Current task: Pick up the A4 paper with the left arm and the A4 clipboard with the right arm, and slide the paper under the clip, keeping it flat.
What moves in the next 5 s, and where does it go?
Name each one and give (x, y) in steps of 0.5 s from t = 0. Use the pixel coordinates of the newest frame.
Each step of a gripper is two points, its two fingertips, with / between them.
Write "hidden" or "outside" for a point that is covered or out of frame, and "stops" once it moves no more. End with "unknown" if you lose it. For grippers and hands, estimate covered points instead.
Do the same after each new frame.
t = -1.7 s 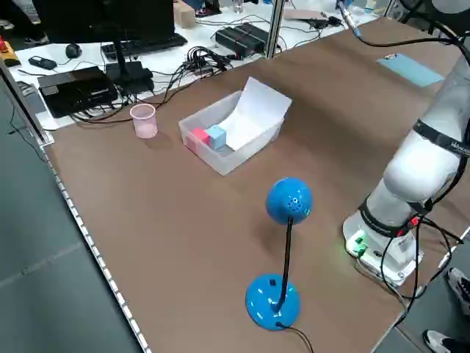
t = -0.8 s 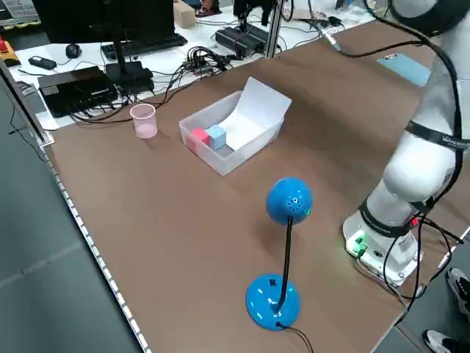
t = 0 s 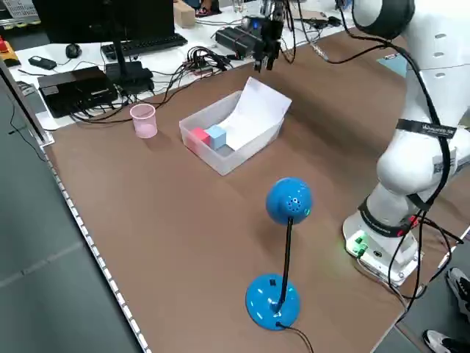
white A4 paper: (253, 118) (253, 118) (252, 117) (251, 113) (250, 110) (257, 87) (264, 63) (285, 52) (294, 47) stops
left gripper: (258, 72)/(269, 69) (258, 91)/(271, 86) (258, 97)/(269, 92) (259, 94)/(266, 90) (260, 91)/(262, 89) (265, 65)/(267, 63) (270, 39)/(272, 37) (291, 28)/(293, 26) (300, 24)/(302, 22) stops
right gripper: outside outside outside outside outside outside (384, 46)/(396, 54) (384, 52)/(396, 58) (384, 56)/(395, 60) stops

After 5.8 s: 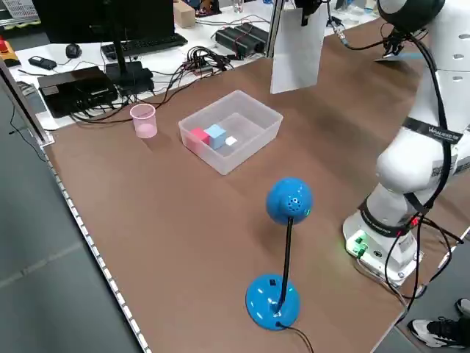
white A4 paper: (298, 47) (295, 47) (292, 46) (288, 46) (285, 45) (285, 44) (286, 44) (287, 44) (289, 44) (293, 44) (298, 44)
light blue clipboard: (411, 57) (403, 50) (394, 49) (379, 68) (364, 85) (355, 94) (349, 99) (343, 103) (338, 106) (333, 107) (330, 107)
left gripper: (303, 26)/(305, 24) (300, 26)/(301, 24) (297, 26)/(298, 24) (293, 25)/(294, 23) (290, 23)/(291, 22) (289, 21)/(291, 20) (291, 21)/(292, 19) (292, 20)/(294, 19) (294, 20)/(296, 18) (297, 20)/(299, 18) (302, 21)/(303, 19)
right gripper: (385, 57)/(390, 57) (374, 50)/(379, 51) (362, 48)/(367, 49) (345, 64)/(350, 65) (329, 77)/(335, 79) (320, 84)/(326, 84) (316, 86)/(322, 86) (313, 88)/(319, 87) (312, 84)/(319, 85) (316, 70)/(324, 77) (326, 46)/(339, 54)

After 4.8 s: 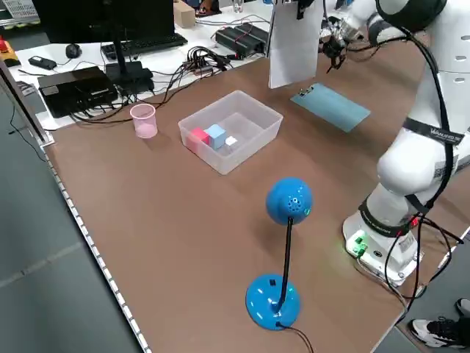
white A4 paper: (295, 43) (303, 46) (303, 49) (304, 52) (304, 55) (313, 67) (322, 79) (330, 89) (336, 94) stops
left gripper: (299, 20)/(300, 18) (307, 22)/(308, 21) (309, 26)/(310, 24) (312, 29)/(312, 28) (314, 33)/(314, 32) (328, 51)/(327, 49) (341, 69)/(340, 67) (352, 82)/(351, 80) (359, 87)/(357, 86) (361, 90)/(359, 88) (356, 89)/(355, 87)
right gripper: (318, 62)/(328, 72) (339, 21)/(357, 26) outside outside outside outside outside outside outside outside outside

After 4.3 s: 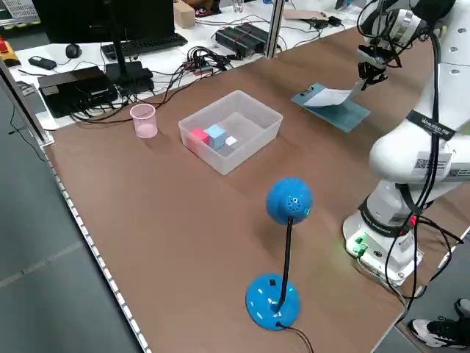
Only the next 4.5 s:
white A4 paper: (339, 97) (336, 97) (333, 96) (332, 96) (331, 97) (334, 103) (336, 108) stops
left gripper: (363, 90)/(361, 89) (358, 89)/(357, 88) (355, 88)/(353, 86) (353, 86)/(351, 84) (351, 82)/(348, 78) (349, 62)/(343, 54) (347, 43)/(337, 29) (314, 31)/(309, 26) (293, 23)/(299, 17) (273, 15)/(290, 8)

